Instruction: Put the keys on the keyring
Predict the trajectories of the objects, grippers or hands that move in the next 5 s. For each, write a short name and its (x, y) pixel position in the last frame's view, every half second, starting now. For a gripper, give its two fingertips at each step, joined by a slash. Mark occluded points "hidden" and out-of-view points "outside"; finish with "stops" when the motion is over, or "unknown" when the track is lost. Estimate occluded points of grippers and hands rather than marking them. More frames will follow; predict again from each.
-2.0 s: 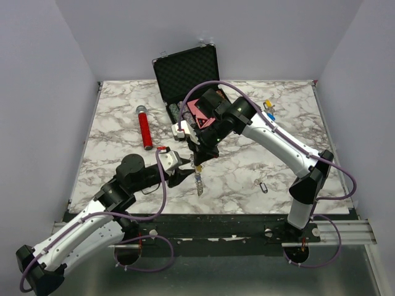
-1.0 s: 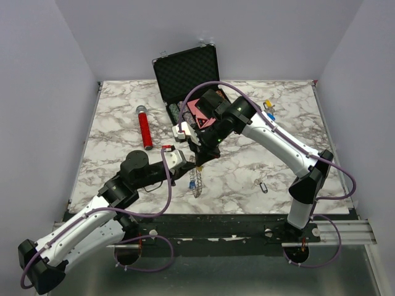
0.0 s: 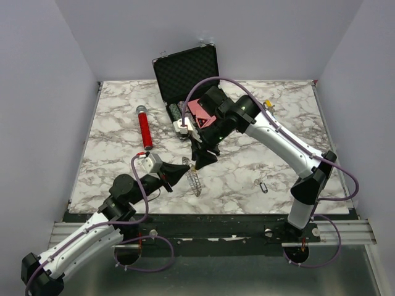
large metal keyring with tagged keys: (193, 177) (189, 175) (186, 173) (187, 170) (185, 169) (182, 169) (180, 171) (193, 173) (186, 173) (191, 174) (194, 174)
robot's left gripper: (190, 166)/(190, 166) (187, 163)/(187, 163) (183, 160)/(183, 160) (183, 158)/(183, 158) (180, 155)/(180, 155) (180, 152)/(180, 152) (178, 156)/(178, 156) (184, 159)/(184, 159) (182, 159)/(182, 159) (183, 160)/(183, 160) (175, 154)/(186, 169)
robot's right gripper: (196, 168)/(193, 159) (201, 158)/(198, 150) (198, 159)/(195, 150) (190, 160)/(188, 156) (187, 156)/(187, 156) (185, 162)/(184, 160) (188, 157)/(187, 153) (187, 162)/(185, 157) (186, 163)/(185, 160) (186, 162)/(186, 162) (198, 158)/(198, 158)

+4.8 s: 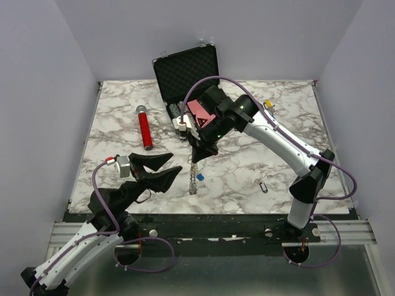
large metal keyring with tagged keys: (193, 175) (195, 172) (197, 169) (198, 168) (200, 169) (201, 168) (199, 172) (191, 165) (183, 159) (185, 157) (187, 158)
robot's left gripper: (173, 154)/(181, 166) (185, 156)/(195, 170) (194, 151)/(199, 160) (197, 154)/(200, 158) (199, 157)/(200, 157) (200, 157)/(200, 157) (198, 159)/(198, 159) (186, 155)/(186, 155) (179, 145)/(179, 145) (181, 141)/(181, 141) (183, 141)/(183, 141)
robot's right gripper: (193, 161)/(193, 161) (201, 157)/(201, 157) (201, 156)/(201, 156) (200, 156)/(200, 156) (201, 157)/(201, 157) (201, 158)/(201, 158) (201, 160)/(199, 155) (199, 159)/(197, 152) (195, 147)/(193, 140) (186, 141)/(186, 139) (185, 143)/(185, 143)

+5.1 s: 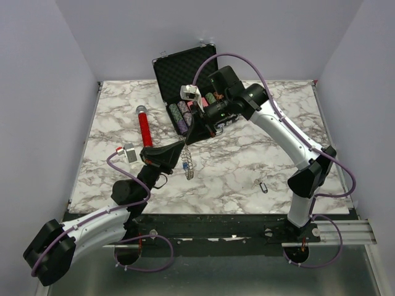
large metal keyring with tagged keys: (187, 159) (183, 160) (183, 165) (189, 168) (194, 169) (194, 170) (199, 171) (206, 166) (213, 161) (199, 162) (164, 172)
robot's left gripper: (183, 141)/(183, 141) (184, 141)/(184, 141) (183, 147)/(183, 147) (191, 153)/(191, 153) (194, 154)/(194, 154) (194, 154)/(194, 154) (191, 151)/(195, 157) (181, 144)/(190, 159) (172, 142)/(186, 155) (159, 143)/(179, 157) (113, 146)/(137, 158)
robot's right gripper: (185, 143)/(185, 143) (186, 149)/(185, 146) (194, 147)/(192, 142) (199, 155)/(196, 149) (198, 159)/(195, 154) (195, 156)/(195, 156) (195, 157)/(195, 157) (197, 154)/(197, 154) (218, 141)/(218, 141) (211, 145)/(211, 145) (159, 163)/(159, 163)

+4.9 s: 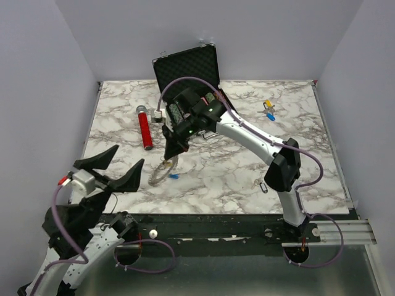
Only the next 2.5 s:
large metal keyring with tagged keys: (164, 170) (164, 181) (164, 191) (164, 202) stops
robot's left gripper: (119, 145)/(143, 158) (132, 150)/(154, 161) (143, 152)/(163, 163) (159, 156)/(177, 167) (163, 151)/(181, 161) (138, 136)/(157, 139)
robot's right gripper: (165, 158)/(165, 158) (177, 190)/(177, 190) (194, 151)/(194, 149) (218, 148)/(219, 139) (248, 131)/(257, 121) (267, 115)/(285, 109)

